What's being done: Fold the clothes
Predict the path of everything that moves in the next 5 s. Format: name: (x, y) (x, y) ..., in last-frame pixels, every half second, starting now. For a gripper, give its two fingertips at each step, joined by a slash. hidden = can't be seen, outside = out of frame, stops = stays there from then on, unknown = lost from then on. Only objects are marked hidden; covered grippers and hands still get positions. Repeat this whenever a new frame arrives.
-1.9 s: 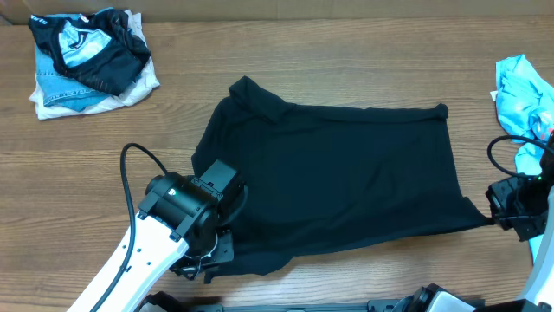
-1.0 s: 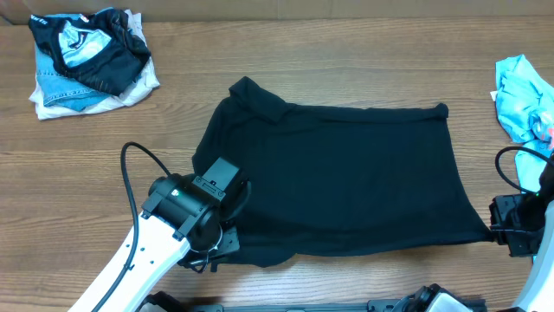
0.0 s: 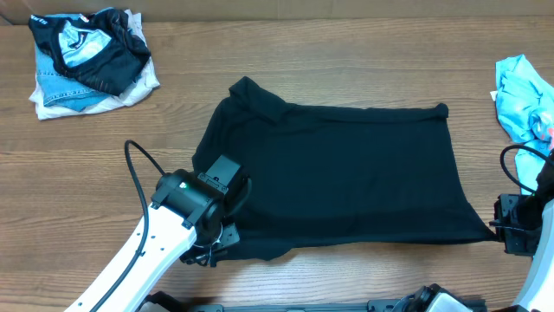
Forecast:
robot's left gripper: (211, 250)/(211, 250) (210, 253)/(211, 253) (206, 252)/(217, 247) (202, 242)/(238, 227) (234, 173)/(238, 171) (223, 155)/(223, 155) (217, 158)/(217, 158) (214, 157)/(219, 155) (209, 98)/(238, 90) (229, 92)/(257, 84) (220, 86)/(246, 79)
robot's right gripper: (501, 239)/(501, 242) (509, 244)/(509, 247) (510, 239)/(511, 253) (504, 208)/(511, 238) (476, 173)/(483, 188) (437, 166)/(437, 166) (420, 165)/(420, 165) (420, 158)/(421, 159) (417, 115)/(439, 138) (415, 123)/(438, 145) (414, 125)/(438, 147)

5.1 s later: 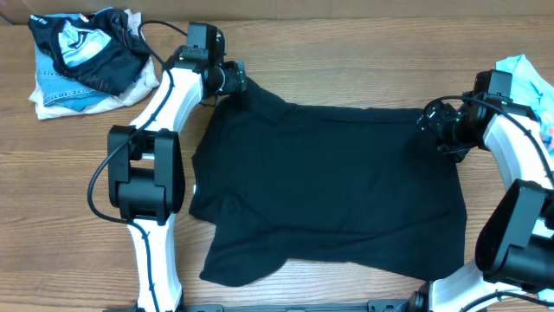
robot's left gripper: (219, 85)/(245, 79) (225, 89)/(243, 85) (234, 87)/(234, 87) (233, 89)/(233, 89) (233, 91)/(233, 91) (233, 92)/(233, 92) (232, 94)/(232, 94) (226, 88)/(226, 88) (219, 94)/(220, 94) (216, 101)/(217, 101) (212, 128)/(213, 128)
robot's right gripper: (414, 125)/(438, 147) (414, 125)/(438, 147) (416, 124)/(437, 144) (435, 104)/(455, 126) (427, 107)/(443, 125) (428, 106)/(439, 119) (435, 113)/(435, 114) (446, 99)/(446, 100) (449, 106)/(449, 106) (447, 113)/(447, 113) (449, 133)/(449, 133)

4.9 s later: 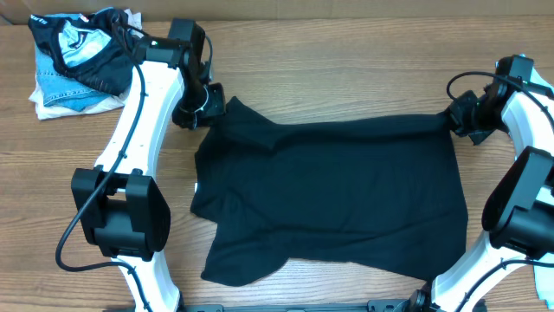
black T-shirt: (332, 193) (332, 198) (332, 200) (333, 203) (333, 202) (333, 202) (333, 202) (324, 200) (315, 195) (313, 189) (313, 186)
robot's left gripper: (213, 125)/(213, 125) (210, 142)/(210, 142) (213, 165)/(214, 165) (213, 180)/(213, 180) (198, 183)/(222, 177) (214, 138)/(222, 136) (241, 134)/(241, 134) (236, 143)/(236, 143) (219, 133)/(221, 132) (206, 117)/(208, 116) (181, 112)/(182, 111)
robot's right gripper: (447, 127)/(447, 127) (455, 145)/(455, 146) (457, 156)/(457, 156) (458, 161)/(458, 161) (454, 157)/(466, 172) (453, 146)/(464, 158) (439, 141)/(439, 141) (435, 148)/(435, 148) (431, 145)/(431, 145) (423, 127)/(423, 127) (423, 125)/(423, 125)

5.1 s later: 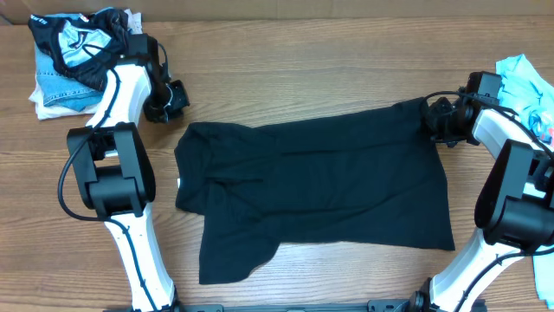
black T-shirt: (313, 186) (313, 186) (313, 186) (313, 186) (303, 169) (296, 158) (291, 158) (286, 157) stops
robot's left gripper: (181, 113)/(181, 113) (207, 114)/(207, 114) (229, 145)/(229, 145) (207, 146)/(208, 145) (201, 117)/(202, 116) (178, 110)/(201, 96) (146, 81)/(180, 63) (129, 68)/(169, 48) (159, 86)/(211, 76) (167, 197)/(216, 185) (156, 228)/(197, 209)
robot's right gripper: (423, 125)/(423, 125) (423, 125)/(423, 125) (423, 126)/(423, 126) (423, 126)/(423, 126) (418, 118)/(418, 119) (414, 111)/(419, 117) (442, 59)/(467, 83) (461, 60)/(492, 89) (450, 90)/(487, 119) (407, 163)/(445, 191) (385, 187)/(416, 215)

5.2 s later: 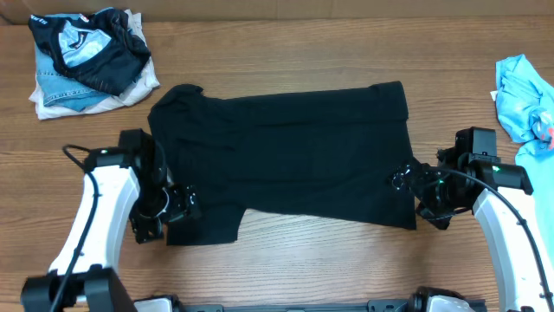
black T-shirt: (284, 157) (284, 157) (284, 157) (284, 158) (284, 158) (284, 158) (284, 158) (283, 156) (283, 146) (283, 139) (280, 136)
robot's left gripper: (164, 237)/(202, 218) (158, 231)/(192, 212) (161, 242)/(192, 224) (173, 235)/(181, 230) (174, 235)/(182, 230) (174, 235)/(182, 230) (180, 234)/(181, 233) (178, 230)/(178, 230) (180, 187)/(180, 187) (179, 153)/(179, 153) (173, 136)/(174, 135)
robot's right gripper: (385, 183)/(416, 210) (385, 182)/(416, 209) (385, 184)/(416, 211) (387, 185)/(417, 213) (395, 200)/(419, 235) (393, 213)/(410, 241) (399, 226)/(401, 229) (406, 218)/(406, 218) (409, 183)/(409, 183) (411, 147)/(411, 147) (399, 127)/(399, 128)

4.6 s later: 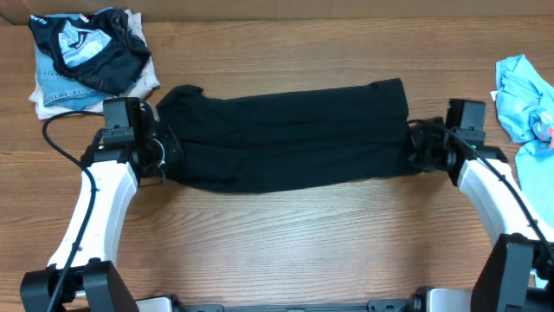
black T-shirt: (283, 138) (280, 135) (280, 135) (280, 135) (280, 135) (280, 135) (280, 135) (280, 136) (299, 139) (305, 140) (294, 140)
robot's left gripper: (178, 148)/(178, 148) (170, 133)/(171, 132) (164, 148)/(185, 135) (150, 137)/(184, 117) (182, 144)/(220, 131) (190, 144)/(228, 133) stops
robot's right gripper: (408, 137)/(408, 138) (401, 127)/(401, 127) (400, 109)/(410, 132) (397, 91)/(427, 117) (415, 100)/(447, 119) (393, 111)/(421, 123) (378, 116)/(402, 123) (388, 126)/(388, 127) (418, 142)/(418, 142) (407, 133)/(408, 133) (354, 139)/(355, 139)

